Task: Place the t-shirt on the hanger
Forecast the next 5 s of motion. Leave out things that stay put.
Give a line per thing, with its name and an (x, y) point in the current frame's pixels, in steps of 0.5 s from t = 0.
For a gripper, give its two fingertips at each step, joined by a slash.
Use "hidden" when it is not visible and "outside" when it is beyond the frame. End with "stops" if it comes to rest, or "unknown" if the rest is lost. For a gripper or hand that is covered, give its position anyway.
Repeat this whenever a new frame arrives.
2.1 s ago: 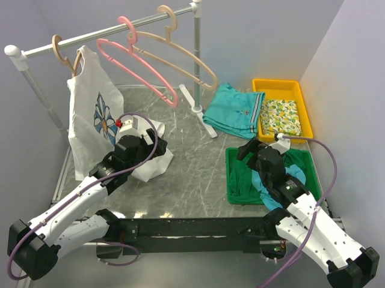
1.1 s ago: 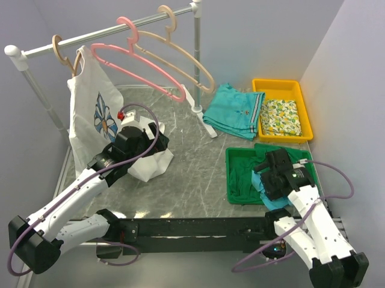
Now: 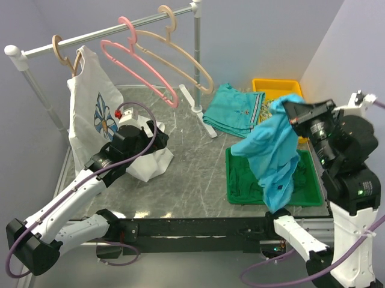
light blue t-shirt: (271, 150) (227, 140) (200, 172) (193, 173) (191, 173) (191, 173) (192, 173) (192, 173) (193, 169) (194, 162) (194, 150)
robot's left gripper: (149, 142)/(167, 136) (146, 141)/(164, 135) (140, 140)/(158, 133) (174, 147)/(192, 146) (204, 141)/(216, 143) (212, 147)/(221, 150) (216, 152)/(220, 153) (216, 150)/(216, 150) (211, 140)/(211, 140) (188, 137)/(188, 137) (164, 124)/(164, 124)
robot's right gripper: (285, 102)/(285, 102) (231, 88)/(231, 88) (175, 155)/(188, 154) (217, 163)/(230, 167) (231, 172)/(242, 179) (232, 173)/(242, 180) (232, 173)/(242, 181) (234, 174)/(244, 182) (237, 175)/(237, 175) (238, 155)/(238, 155) (237, 123)/(237, 123)

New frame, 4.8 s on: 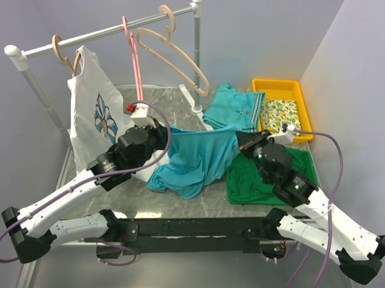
light blue t-shirt: (195, 158) (192, 147) (189, 157) (186, 165) (185, 168) stops
pink hanger: (135, 69) (133, 69) (133, 70) (133, 70) (135, 70) (135, 70) (134, 70) (136, 70) (136, 70) (129, 70) (133, 76)
robot's left gripper: (170, 128)/(170, 128) (150, 94)/(150, 94) (148, 106)/(148, 106) (157, 160)/(166, 160) (161, 140)/(170, 147) (128, 84)/(148, 80) (130, 83)/(143, 81) (133, 84)/(141, 83) (136, 84)/(137, 84) (126, 82)/(126, 82) (127, 94)/(128, 94)
robot's right gripper: (239, 132)/(239, 132) (240, 90)/(240, 90) (232, 98)/(232, 98) (209, 154)/(217, 156) (208, 154)/(220, 156) (202, 152)/(215, 153) (199, 154)/(211, 155) stops

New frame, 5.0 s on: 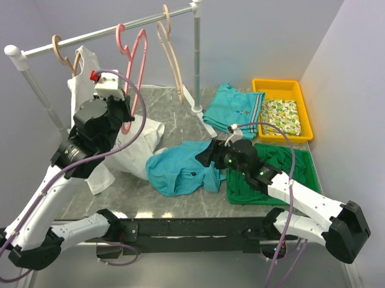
pink hanger: (133, 77) (129, 102) (141, 119) (143, 119) (148, 124) (156, 134) (160, 143) (163, 150) (164, 164) (166, 170) (169, 172)
robot's left gripper: (127, 96)/(128, 96) (120, 124)/(121, 124) (129, 137)/(129, 137) (130, 137)/(130, 137) (138, 139)/(138, 140) (142, 151)/(142, 152) (137, 160)/(138, 160) (139, 165)/(140, 165) (138, 177)/(138, 177) (138, 182)/(138, 182) (141, 183)/(141, 184)
robot's right gripper: (196, 156)/(209, 157) (201, 159)/(215, 160) (198, 170)/(213, 170) (197, 154)/(197, 154) (199, 160)/(207, 159) (206, 166)/(216, 165) (200, 162)/(213, 161) (211, 168)/(211, 168) (220, 166)/(220, 166) (219, 164)/(219, 164) (218, 161)/(218, 161)

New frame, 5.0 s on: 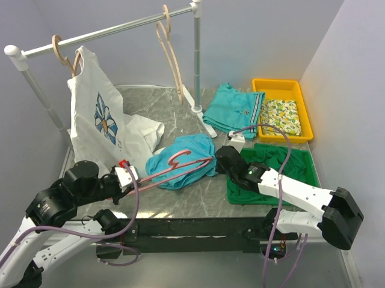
light blue t-shirt: (183, 162) (186, 158) (191, 157) (197, 156) (205, 156) (209, 157) (211, 157) stops
pink hanger: (170, 172) (174, 163) (185, 156) (194, 154) (202, 156) (206, 158) (209, 159) (212, 159) (216, 159) stops
robot's left gripper: (141, 183)/(141, 184) (146, 175)/(146, 176) (160, 163)/(160, 164) (170, 162)/(170, 162) (178, 165)/(178, 165) (183, 170)/(183, 170) (184, 168)/(184, 169) (188, 168)/(189, 169) (193, 167)/(193, 167) (195, 160)/(197, 165) (178, 137)/(191, 142)
robot's right gripper: (219, 161)/(219, 161) (209, 139)/(209, 139) (202, 124)/(202, 124) (209, 125)/(209, 125) (214, 127)/(221, 127) (223, 145)/(240, 146) (230, 147)/(249, 150) (215, 147)/(233, 142) (209, 146)/(225, 141) (219, 142)/(220, 142) (217, 147)/(221, 146)

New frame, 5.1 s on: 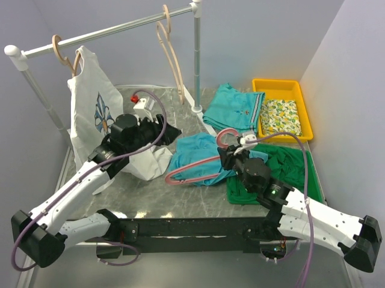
light blue t-shirt: (213, 158) (213, 158) (213, 158) (214, 158) (215, 158) (216, 157) (216, 157) (211, 149) (211, 148) (210, 147) (208, 149)
pink hanger: (218, 161) (218, 163) (218, 163) (220, 163) (223, 159) (228, 153) (229, 143) (225, 131) (219, 132) (219, 129) (216, 131)
robot's left gripper: (172, 131)/(181, 132) (189, 165)/(195, 165) (202, 173)/(209, 175) (203, 180)/(203, 180) (187, 165)/(187, 165) (182, 157)/(182, 157) (175, 148)/(175, 149) (168, 128)/(168, 128) (159, 126)/(160, 126) (158, 129)/(158, 129) (162, 125)/(163, 125)
robot's right gripper: (219, 147)/(222, 146) (221, 149)/(224, 148) (221, 148)/(224, 148) (221, 148)/(224, 147) (227, 145)/(230, 145) (235, 138)/(239, 139) (238, 130)/(242, 131) (233, 120)/(237, 121) (220, 118)/(224, 118) (228, 112)/(233, 112) (210, 117)/(214, 117)

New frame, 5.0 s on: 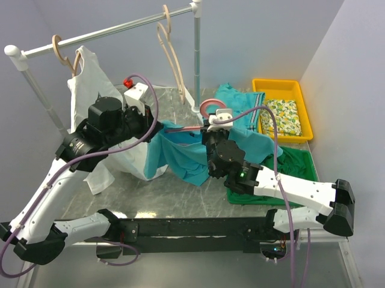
light blue t-shirt: (208, 149) (206, 147) (205, 145) (199, 150) (193, 156) (195, 154) (197, 155) (195, 157) (191, 161) (187, 165) (184, 168)
pink hanger: (215, 131) (218, 128) (220, 125) (216, 129) (211, 132) (212, 132) (212, 134) (207, 139) (201, 143) (194, 147) (188, 150)
robot's left gripper: (163, 125)/(163, 125) (170, 128)/(176, 132) (153, 122)/(166, 128) (138, 112)/(153, 116) (131, 114)/(144, 123) (164, 134)/(171, 143) (175, 148)/(176, 149) (174, 154)/(175, 156) (178, 152)/(178, 153) (172, 156)/(173, 157) (169, 159)/(170, 160)
robot's right gripper: (209, 117)/(213, 117) (202, 117)/(206, 116) (220, 110)/(223, 110) (242, 66)/(247, 66) (209, 113)/(213, 112) (207, 112)/(211, 111) (206, 115)/(210, 113) (202, 120)/(205, 119) (195, 125)/(199, 123) (202, 124)/(218, 119) (202, 141)/(214, 137)

